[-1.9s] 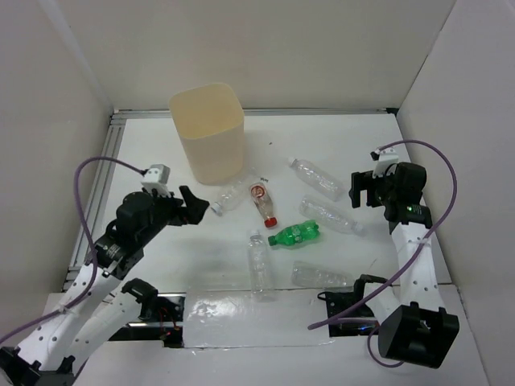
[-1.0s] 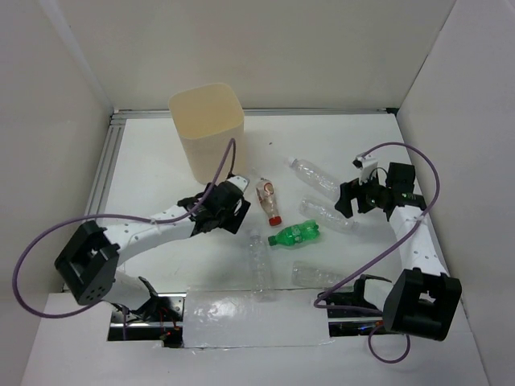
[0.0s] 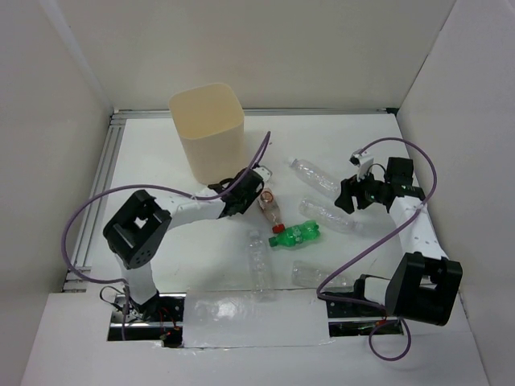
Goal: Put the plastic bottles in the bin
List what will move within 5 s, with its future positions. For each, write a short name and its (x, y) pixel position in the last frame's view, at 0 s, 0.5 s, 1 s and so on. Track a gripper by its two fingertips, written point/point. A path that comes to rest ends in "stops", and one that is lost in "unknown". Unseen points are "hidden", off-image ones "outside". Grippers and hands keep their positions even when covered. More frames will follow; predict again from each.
clear bottle with white cap: (316, 178) (316, 178) (316, 178) (316, 177) (307, 164) (236, 75) (210, 94) (216, 124) (217, 129) (217, 129) hidden
clear bottle with white cap: (259, 265) (259, 265) (259, 265) (259, 265) (262, 266) (269, 264) (267, 264) (269, 262) (269, 260) (263, 263) (229, 126)
robot's left gripper: (232, 193)/(242, 201) (228, 113)/(244, 118) (191, 112)/(218, 113) (207, 113)/(238, 118) (226, 238)/(251, 246) (236, 261)/(259, 269) (237, 262)/(260, 267) (246, 262)/(270, 265) (254, 261)/(280, 261) (258, 263)/(271, 265) (224, 126)/(238, 123)
robot's right gripper: (335, 203)/(350, 193) (334, 204)/(341, 198) (327, 192)/(344, 178) (309, 183)/(323, 168) (310, 175)/(317, 166) (235, 88)/(242, 71) (207, 117)/(214, 103) (201, 116)/(212, 93) (309, 113)/(330, 94) (331, 185)/(347, 168) (330, 212)/(345, 193)

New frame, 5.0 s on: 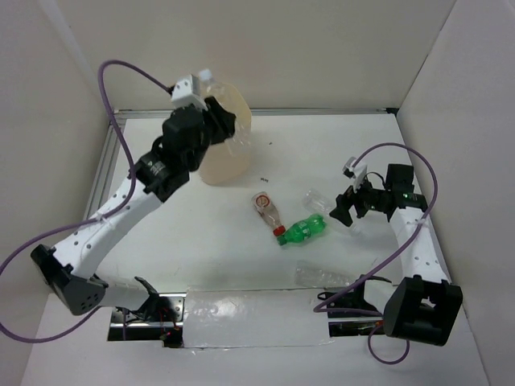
clear bottle with white cap: (225, 113) (214, 120) (221, 123) (221, 123) (221, 123) (221, 123) (221, 123) (221, 123) (221, 123) hidden hidden
clear bottle with white cap: (332, 212) (332, 212) (332, 212) (335, 193) (277, 146) (201, 110) (200, 123) (200, 126) (200, 126) hidden hidden
red-capped bottle: (268, 213) (268, 213) (271, 212) (272, 212) (272, 211) (272, 211) (272, 211) (273, 210) (273, 204) (239, 87) (226, 122)
robot's left gripper: (219, 119)/(233, 115) (182, 98)/(202, 88) (210, 116)/(239, 116) (225, 222)/(252, 230) (228, 242)/(253, 246) (232, 246)/(257, 249) (257, 219)/(283, 218) (261, 213)/(286, 209) (264, 208)/(280, 208) (236, 95)/(254, 90) (208, 104)/(233, 96)
robot's right gripper: (330, 213)/(345, 195) (330, 223)/(344, 204) (326, 224)/(338, 206) (329, 208)/(336, 198) (262, 99)/(270, 82) (193, 120)/(199, 100) (244, 89)/(255, 73) (334, 161)/(354, 149) (340, 174)/(343, 171) (324, 206)/(330, 189) (319, 213)/(325, 189)

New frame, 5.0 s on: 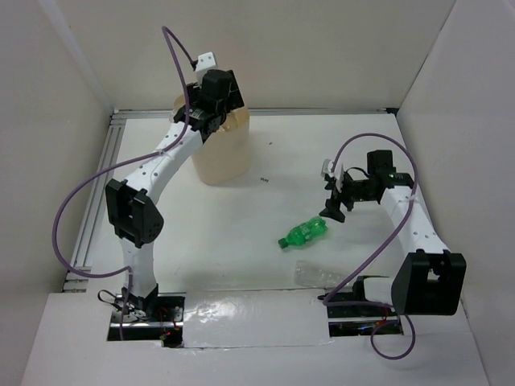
green plastic bottle: (303, 232) (303, 230) (303, 227) (237, 119) (217, 114) (218, 124) stops
clear plastic bottle: (325, 276) (325, 276) (325, 276) (325, 276) (325, 276) (325, 276) (325, 276) (324, 276) (317, 274) (281, 179) (244, 112)
robot's left gripper: (207, 103)/(232, 95) (242, 116)/(272, 119) (212, 234)/(232, 241) (231, 261)/(249, 272) (243, 257)/(262, 274) (241, 250)/(262, 267) (223, 242)/(246, 254) (214, 243)/(238, 253) (202, 240)/(227, 247) stops
robot's right gripper: (319, 214)/(324, 189) (314, 241)/(303, 216) (307, 231)/(302, 219) (242, 104)/(245, 87) (205, 121)/(214, 95) (302, 191)/(306, 174) (306, 257)/(304, 230) (314, 281)/(306, 257) (315, 281)/(312, 267) (267, 177)/(271, 162) (229, 109)/(237, 89)

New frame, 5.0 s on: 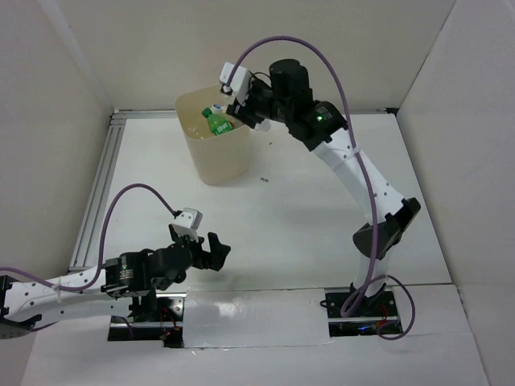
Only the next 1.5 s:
clear plastic bottle: (245, 113) (219, 106) (225, 101) (224, 100)
robot's left gripper: (205, 239)/(230, 247) (204, 238)/(229, 245) (207, 234)/(233, 242) (225, 222)/(251, 233)
robot's right gripper: (232, 110)/(240, 90) (198, 108)/(205, 89) (226, 111)/(242, 86) (313, 135)/(337, 119)

